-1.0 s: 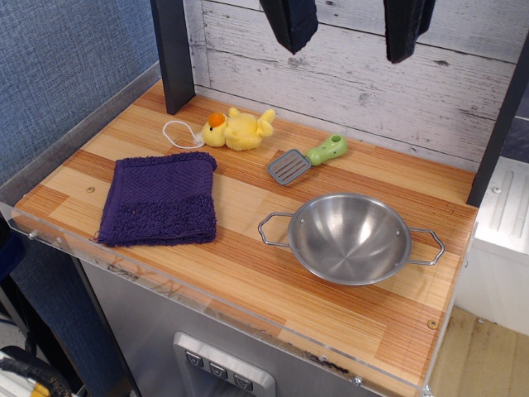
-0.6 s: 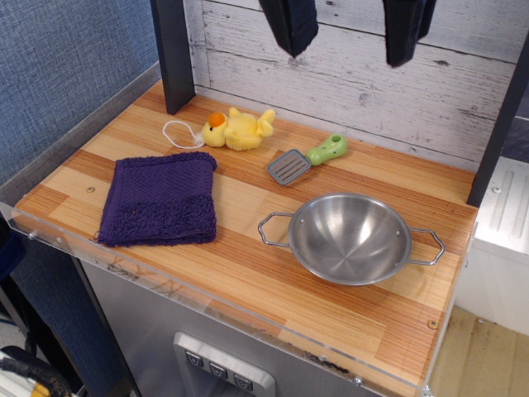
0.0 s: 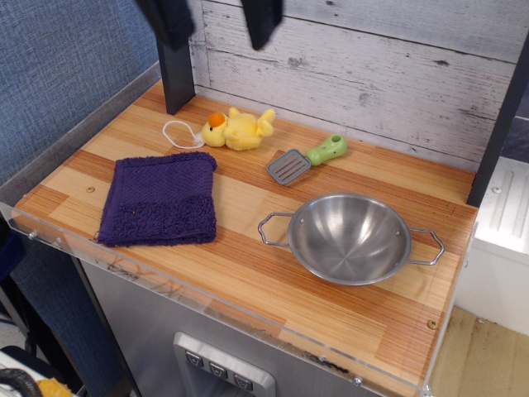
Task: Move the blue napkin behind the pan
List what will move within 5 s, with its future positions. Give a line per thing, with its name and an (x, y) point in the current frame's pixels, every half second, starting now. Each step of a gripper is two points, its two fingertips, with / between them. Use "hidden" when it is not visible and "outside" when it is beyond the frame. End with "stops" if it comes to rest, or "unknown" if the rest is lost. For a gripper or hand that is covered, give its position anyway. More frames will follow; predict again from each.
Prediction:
dark blue napkin: (160, 200) (160, 200) (160, 200) (160, 200) (160, 200) (161, 198) (167, 188) (206, 183) (260, 181) (298, 192) (323, 201)
green-handled grey spatula: (307, 160) (307, 160) (307, 160) (307, 160) (307, 160) (307, 160) (307, 160) (316, 159) (332, 159) (353, 155) (355, 155)
steel two-handled pan: (350, 239) (350, 239) (350, 239) (350, 239) (350, 239) (350, 239) (350, 239) (350, 239) (350, 239) (375, 257) (396, 275)
black robot gripper: (177, 50)/(259, 49) (97, 96)/(167, 90) (81, 140)/(145, 135) (97, 170)/(158, 166) (112, 194)/(170, 192) (121, 206)/(176, 205) (131, 197)/(185, 196) (170, 191)/(224, 193) (226, 186)/(279, 193) (263, 195)/(316, 203) (288, 202)/(342, 211)

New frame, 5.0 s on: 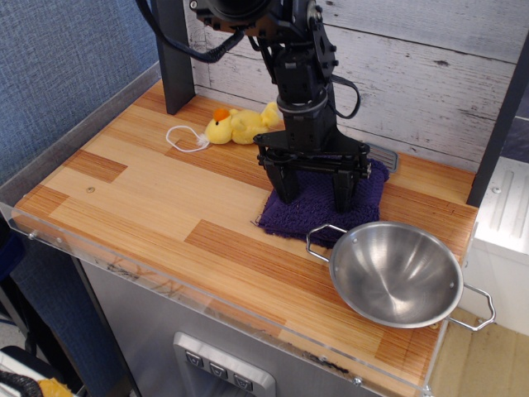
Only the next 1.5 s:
black robot gripper: (288, 202)/(342, 211) (280, 152)/(340, 156) (272, 102)/(339, 101) (264, 52)/(337, 46)

